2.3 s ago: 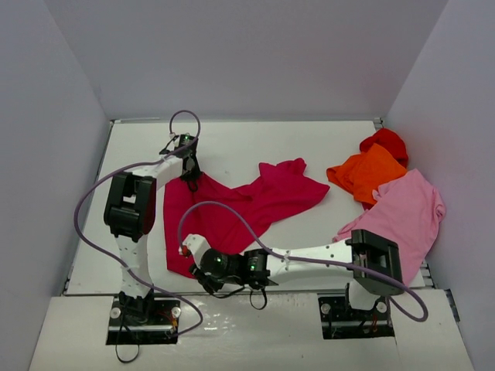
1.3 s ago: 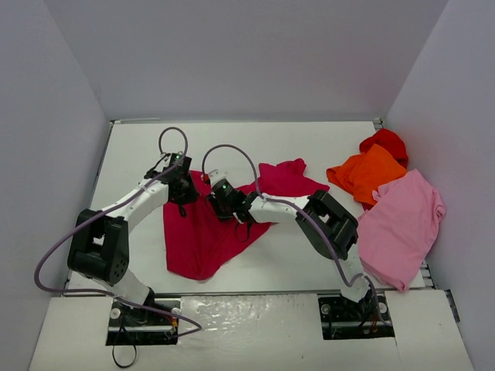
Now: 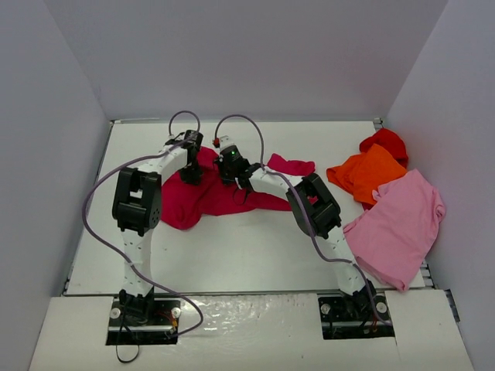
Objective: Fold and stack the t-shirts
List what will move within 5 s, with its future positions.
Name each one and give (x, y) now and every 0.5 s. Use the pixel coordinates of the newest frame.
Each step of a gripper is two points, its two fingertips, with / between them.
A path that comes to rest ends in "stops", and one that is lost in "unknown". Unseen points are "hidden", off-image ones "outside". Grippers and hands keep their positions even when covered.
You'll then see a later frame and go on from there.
robot's left gripper: (192, 184)/(192, 184) (173, 192)/(174, 191) (157, 178)/(159, 176) (139, 190)/(142, 188) (145, 195)/(149, 193) (146, 197)/(150, 194) (147, 199)/(151, 197) (149, 201)/(152, 199) (149, 202)/(153, 200) stops
robot's right gripper: (223, 176)/(223, 176) (222, 184)/(228, 182) (185, 194)/(191, 189) (180, 206)/(186, 202) (175, 214)/(181, 210) (175, 229)/(181, 224) (177, 229)/(183, 224) (177, 233)/(182, 229) (179, 234)/(182, 231) (181, 235)/(181, 235) (174, 233)/(174, 233)

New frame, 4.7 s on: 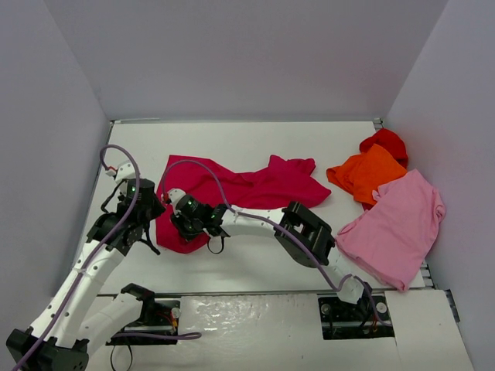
robot's left gripper: (151, 204)/(155, 202) (153, 204)/(157, 202) (152, 212)/(156, 210) (146, 224)/(150, 222) (154, 219)/(158, 218) (137, 212)/(141, 209) (138, 213)/(142, 211) (140, 213)/(144, 211) (142, 214)/(145, 211) (139, 218)/(143, 216) (139, 218)/(143, 216)
robot's right gripper: (180, 236)/(180, 236) (172, 232)/(172, 232) (173, 249)/(173, 249) (162, 265)/(167, 261) (174, 255)/(179, 251) (173, 248)/(177, 244) (169, 247)/(170, 245) (163, 270)/(163, 269) (168, 214)/(170, 212) (161, 220)/(166, 217) (165, 221)/(165, 221)

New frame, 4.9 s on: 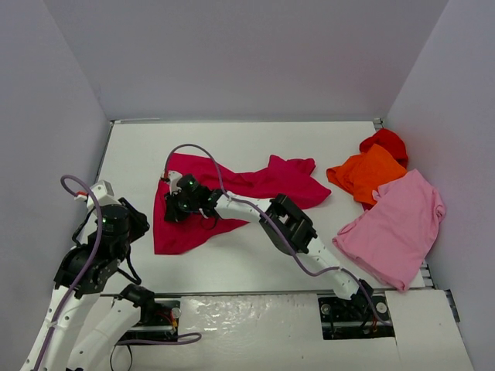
crimson t-shirt: (228, 199) (221, 202) (217, 205) (217, 205) (217, 205) (217, 205) (217, 204) (219, 206) (223, 208) (227, 211) (228, 212)
robot's left gripper: (139, 218)/(143, 216) (140, 219)/(144, 217) (138, 219)/(142, 217) (157, 211)/(160, 210) (199, 191)/(199, 191) (232, 190)/(232, 190) (238, 189)/(238, 189) (240, 188)/(240, 188) (241, 188)/(241, 188) (241, 188)/(241, 188) (235, 192)/(235, 192)
robot's right gripper: (164, 220)/(165, 220) (148, 219)/(148, 219) (133, 233)/(144, 224) (196, 200)/(201, 198) (253, 179)/(253, 179) (245, 192)/(253, 190) (248, 200)/(251, 200) (250, 213)/(250, 213) (256, 224)/(256, 224) (242, 272)/(257, 266) (264, 218)/(282, 216)

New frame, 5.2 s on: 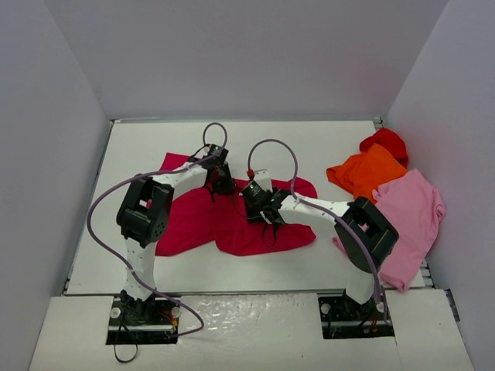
crimson t-shirt: (228, 212) (228, 212) (228, 212) (229, 213) (230, 216) (231, 219) stops
robot's right gripper: (256, 218)/(270, 215) (258, 220)/(258, 220) (247, 210)/(262, 206) (246, 217)/(247, 217) (259, 212)/(260, 212) (252, 274)/(260, 270) (275, 236)/(293, 236) (266, 232)/(282, 229) (259, 235)/(273, 232) (247, 234)/(262, 230) (248, 237)/(259, 234)

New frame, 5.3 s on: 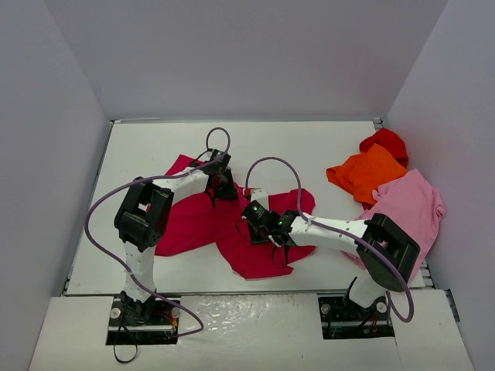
crimson t-shirt: (233, 221) (233, 221) (235, 220) (238, 215) stops
robot's left gripper: (237, 199)/(237, 199) (238, 199)/(238, 199) (239, 199)/(239, 199) (239, 200)/(239, 200) (239, 202)/(239, 202) (226, 205)/(226, 205) (225, 194)/(225, 194) (226, 203)/(226, 203) stops
robot's right gripper: (253, 237)/(253, 237) (253, 232)/(253, 232) (261, 181)/(261, 181) (271, 146)/(271, 146) (273, 135)/(274, 135) (285, 136)/(304, 136) (272, 158)/(289, 158) (256, 168)/(271, 166) (254, 167)/(267, 166) (259, 168)/(263, 167) (262, 167)/(262, 167)

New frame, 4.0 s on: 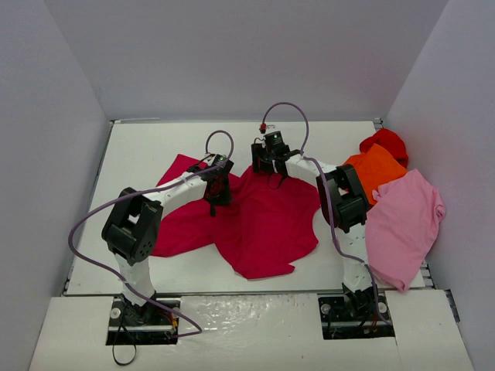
crimson t-shirt: (241, 212) (241, 212) (241, 212) (242, 210) (243, 207) (244, 204) (244, 203) (244, 203) (243, 202) (239, 200) (231, 197)
robot's left gripper: (227, 204)/(227, 204) (227, 205)/(227, 205) (227, 205)/(227, 205) (227, 205)/(227, 205) (226, 208)/(226, 208) (223, 210)/(223, 210) (222, 187)/(222, 187) (200, 180)/(200, 180) (204, 171)/(204, 171) (195, 162)/(195, 162) (178, 162)/(194, 157)
robot's right gripper: (254, 167)/(267, 166) (259, 168)/(263, 167) (262, 167)/(262, 167) (275, 145)/(275, 145) (302, 127)/(302, 127) (299, 136)/(317, 137) (283, 158)/(286, 158) (278, 186)/(278, 186) (270, 195)/(270, 195) (254, 208)/(254, 208) (246, 233)/(246, 233)

